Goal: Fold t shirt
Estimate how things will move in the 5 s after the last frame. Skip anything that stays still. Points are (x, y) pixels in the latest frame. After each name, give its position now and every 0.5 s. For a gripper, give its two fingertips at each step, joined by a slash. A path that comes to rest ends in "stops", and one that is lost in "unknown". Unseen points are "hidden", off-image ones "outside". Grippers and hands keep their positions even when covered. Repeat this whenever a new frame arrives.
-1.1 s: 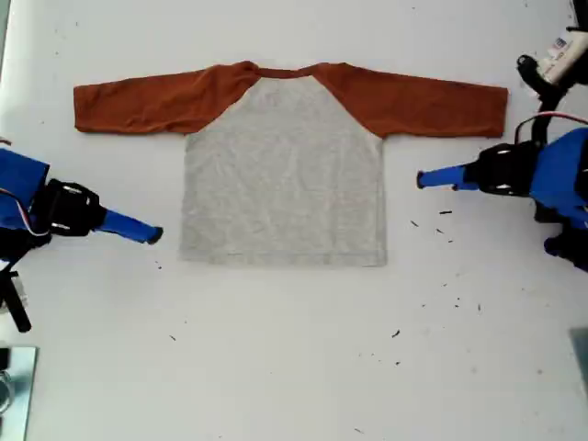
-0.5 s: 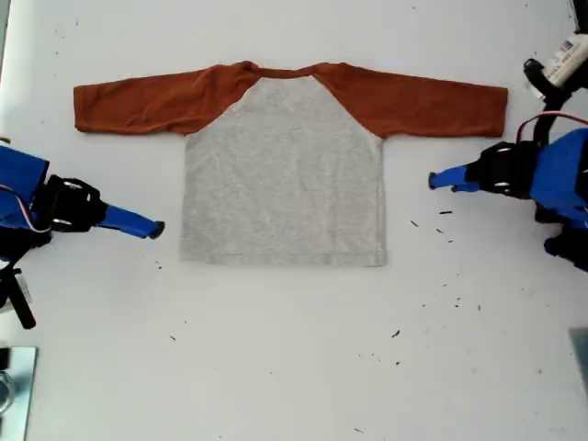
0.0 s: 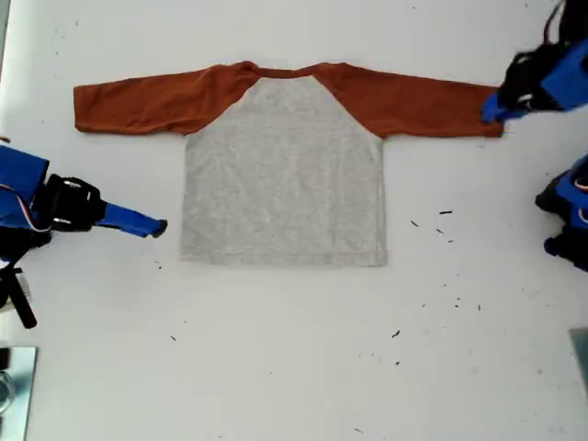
gray shirt with rust sleeves: (288, 154) (288, 154) (295, 153) (302, 154) (282, 164) (282, 164) (282, 164) (282, 164) (282, 164) (282, 163) (300, 174)
robot's left gripper: (151, 236)/(159, 235) (151, 234)/(155, 235) (151, 233)/(154, 233) (151, 229)/(151, 229) (151, 229)/(151, 229) (153, 223)/(153, 223) (120, 130)/(120, 130) (101, 127)/(128, 106) (106, 132)/(116, 122) (148, 109)/(148, 108) (323, 160)/(352, 164)
robot's right gripper: (504, 102)/(493, 101) (526, 88)/(485, 85) (518, 91)/(513, 91) (420, 77)/(416, 78) (395, 101)/(368, 107) (465, 173)/(462, 174) (462, 178)/(459, 178) (460, 180)/(457, 180) stops

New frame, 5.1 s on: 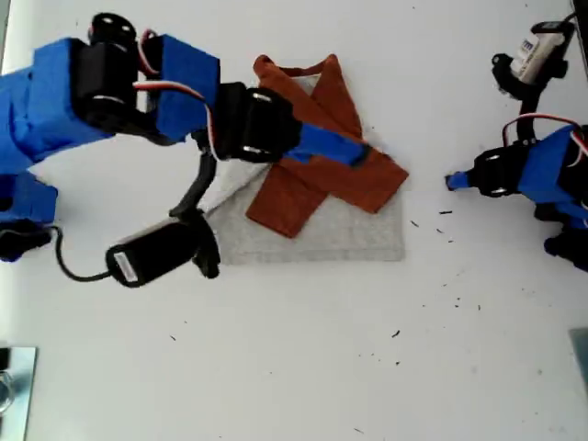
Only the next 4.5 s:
gray shirt with rust sleeves: (302, 175) (302, 175) (302, 175) (302, 175) (302, 175) (303, 188) (303, 210) (300, 203) (293, 163) (288, 142)
robot's left gripper: (313, 156)/(343, 159) (220, 141)/(226, 140) (151, 178)/(151, 178) (145, 189)/(153, 187) (195, 238)/(223, 242) (208, 236)/(226, 238) (222, 249)/(222, 249) (211, 292)/(211, 293) (166, 122)/(185, 108) (166, 187)/(176, 180)
robot's right gripper: (456, 180)/(453, 181) (456, 180)/(453, 181) (456, 180)/(453, 181) (448, 163)/(421, 168) (420, 205)/(378, 216) (408, 230)/(387, 235) (399, 237)/(395, 238) (394, 248)/(391, 250) (415, 108)/(387, 98) (455, 171)/(424, 162)

